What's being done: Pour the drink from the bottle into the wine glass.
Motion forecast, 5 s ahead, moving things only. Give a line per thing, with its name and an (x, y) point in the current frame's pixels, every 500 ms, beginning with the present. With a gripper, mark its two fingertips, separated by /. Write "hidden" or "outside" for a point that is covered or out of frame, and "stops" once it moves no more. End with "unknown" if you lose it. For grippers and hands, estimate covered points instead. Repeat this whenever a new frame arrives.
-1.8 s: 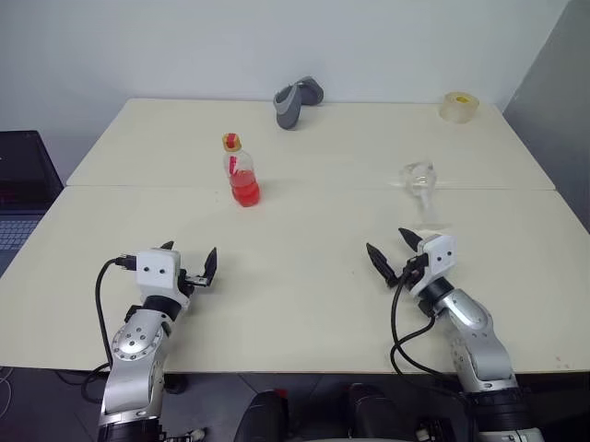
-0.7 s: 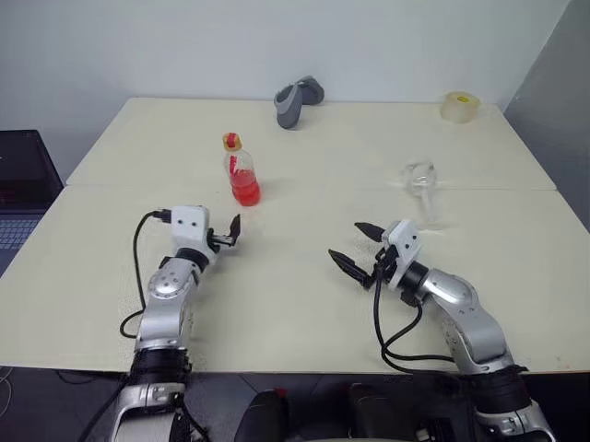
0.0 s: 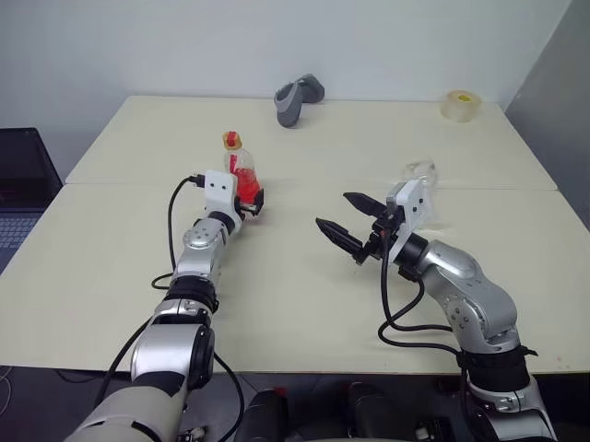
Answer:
plastic bottle of red drink: (242, 174) (246, 173) (251, 172) (282, 197) (311, 234) (317, 250) stops
yellow and red bottle cap: (231, 142) (236, 140) (243, 139) (276, 163) (311, 199) (322, 215) (322, 218) (323, 219) (324, 220) stops
left gripper: (226, 186)/(263, 189) (234, 179)/(265, 182) (240, 176)/(264, 178) (275, 196)/(295, 206) (309, 228)/(322, 248) (316, 241)/(326, 263) stops
right gripper: (315, 218)/(343, 193) (314, 217)/(342, 193) (311, 216)/(340, 192) (316, 230)/(341, 197) (314, 235)/(335, 196) (306, 217)/(322, 189) (311, 216)/(314, 207) (311, 223)/(318, 205) (311, 230)/(322, 203) (313, 229)/(322, 205) (316, 228)/(324, 206)

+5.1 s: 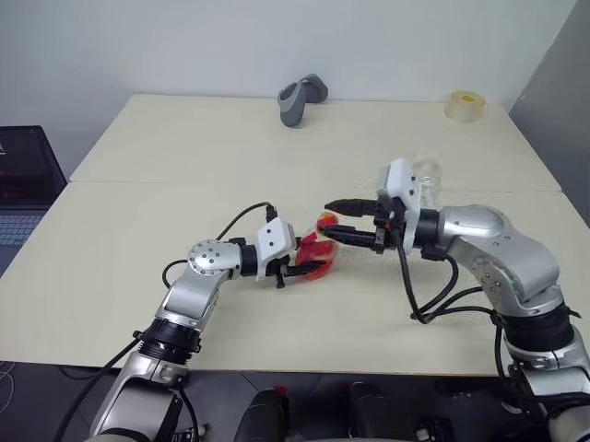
plastic bottle of red drink: (317, 251) (317, 252) (316, 254) (321, 249) (324, 239) (324, 237) (321, 241) (323, 253) (328, 235) (330, 229) (325, 229)
yellow and red bottle cap: (327, 223) (328, 226) (327, 230) (332, 224) (334, 212) (333, 211) (330, 217) (334, 232) (334, 208) (335, 201) (332, 201)
left gripper: (317, 240)/(327, 262) (317, 242)/(326, 263) (316, 244)/(324, 264) (319, 240)/(329, 259) (319, 232)/(333, 248) (318, 229)/(332, 246) (316, 232)/(329, 250) (320, 245)/(327, 265) (322, 227)/(337, 243) (322, 222)/(340, 237) (317, 221)/(334, 237)
right gripper: (317, 228)/(324, 206) (317, 236)/(319, 214) (320, 240)/(315, 220) (327, 225)/(335, 191) (318, 212)/(343, 181) (308, 219)/(333, 193) (314, 220)/(327, 202) (327, 240)/(324, 220) (318, 218)/(335, 184) (314, 199)/(340, 168) (347, 215)/(371, 184)

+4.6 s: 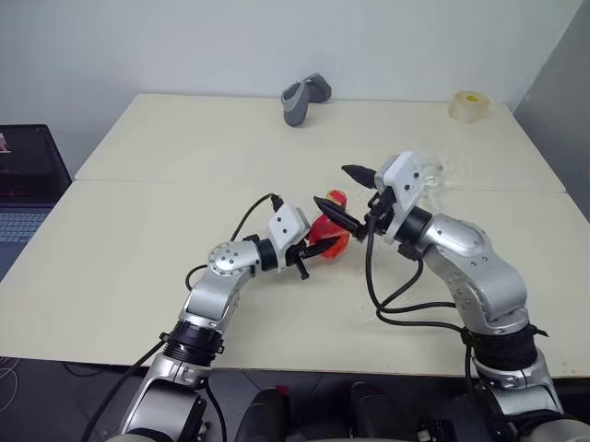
plastic bottle of red drink: (330, 229) (324, 229) (324, 229) (325, 230) (330, 234) (327, 233) (313, 230) (316, 243) stops
yellow and red bottle cap: (336, 201) (331, 201) (331, 201) (334, 200) (346, 203) (341, 203) (316, 193) (326, 209) (327, 209) (328, 209) (331, 196)
left gripper: (323, 222)/(340, 237) (316, 221)/(332, 238) (316, 221)/(332, 238) (317, 222)/(333, 238) (321, 225)/(336, 242) (317, 224)/(333, 240) (302, 227)/(321, 239) (307, 238)/(324, 251) (307, 237)/(324, 250) stops
right gripper: (313, 196)/(341, 167) (355, 220)/(378, 189) (308, 211)/(334, 178) (315, 198)/(343, 170) (338, 205)/(364, 180) (366, 222)/(390, 197) (338, 201)/(362, 178) (316, 213)/(335, 187) (312, 219)/(329, 192) (317, 206)/(326, 194) (320, 194)/(328, 184)

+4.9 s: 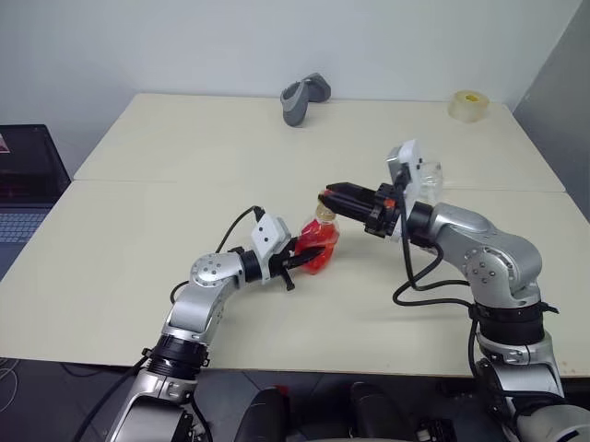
plastic bottle of red drink: (318, 240) (321, 239) (316, 233) (319, 234) (328, 233) (326, 226) (253, 194) (213, 185) (206, 186) (203, 186) (201, 187)
yellow and red bottle cap: (329, 198) (336, 188) (363, 200) (400, 238) (431, 269) (441, 277) (442, 277) hidden hidden hidden (442, 277)
left gripper: (308, 233)/(325, 247) (310, 232)/(327, 246) (303, 227)/(322, 240) (307, 227)/(326, 240) (317, 226)/(335, 241) (314, 221)/(333, 235) (239, 194)/(262, 201) (198, 187)/(222, 190) (187, 198)/(216, 199) (177, 216)/(214, 215) (194, 219)/(233, 226)
right gripper: (318, 196)/(326, 186) (326, 187)/(335, 178) (351, 199)/(362, 188) (388, 237)/(400, 226) (420, 267)/(431, 259) (425, 287)/(448, 270) (341, 259)/(362, 227) (290, 255)/(307, 217) (290, 254)/(306, 214) (304, 248)/(320, 207) (335, 225)/(354, 188)

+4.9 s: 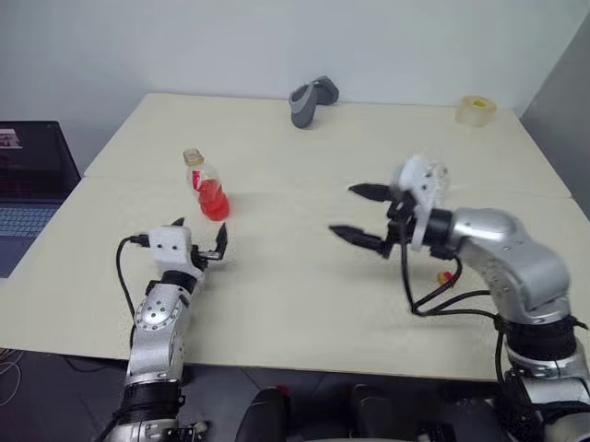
plastic bottle of red drink: (202, 187) (199, 188) (195, 188) (193, 189) stops
clear wine glass: (436, 193) (432, 192) (428, 191) (419, 189) (390, 183) (360, 177) (331, 169) (326, 170) (341, 183) (345, 185) (346, 184)
left gripper: (183, 217)/(225, 222) (237, 224)/(266, 242) (290, 231)/(308, 262) (318, 235)/(330, 272) (298, 231)/(313, 265) (279, 226)/(297, 257) (268, 218)/(288, 247) (267, 209)/(288, 238) (268, 207)/(289, 235) (273, 202)/(294, 232) (255, 199)/(284, 228)
right gripper: (328, 227)/(348, 188) (364, 217)/(379, 187) (401, 207)/(410, 187) (418, 200)/(423, 191) (391, 198)/(398, 190) (364, 195)/(372, 190) (334, 189)/(343, 186) (325, 190)/(335, 188) (331, 201)/(342, 200) (326, 226)/(351, 211) (335, 266)/(354, 236)

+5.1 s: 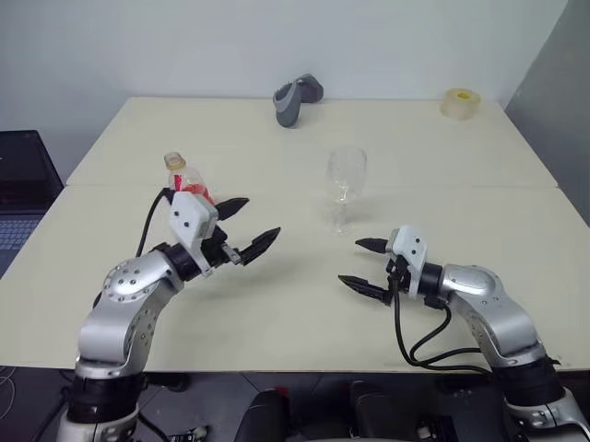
plastic bottle of red drink: (189, 190) (200, 187) (196, 186) (199, 182) (211, 176) (232, 178) (244, 192) (264, 158) (297, 137) (306, 131) (311, 125)
left gripper: (250, 199)/(281, 227) (179, 219)/(222, 226) (178, 205)/(215, 207) (184, 191)/(215, 192) (196, 184)/(223, 187) (217, 184)/(242, 189) (230, 195)/(254, 201) (250, 160)/(270, 170) (277, 129)/(292, 150) (290, 116)/(298, 140) (300, 111)/(300, 136)
right gripper: (337, 275)/(355, 241) (315, 250)/(335, 216) (309, 252)/(329, 218) (308, 250)/(329, 217) (313, 250)/(335, 218) (316, 251)/(339, 220) (317, 256)/(340, 223) (339, 247)/(364, 216) (355, 203)/(389, 179) (349, 196)/(386, 173) (347, 195)/(384, 172)

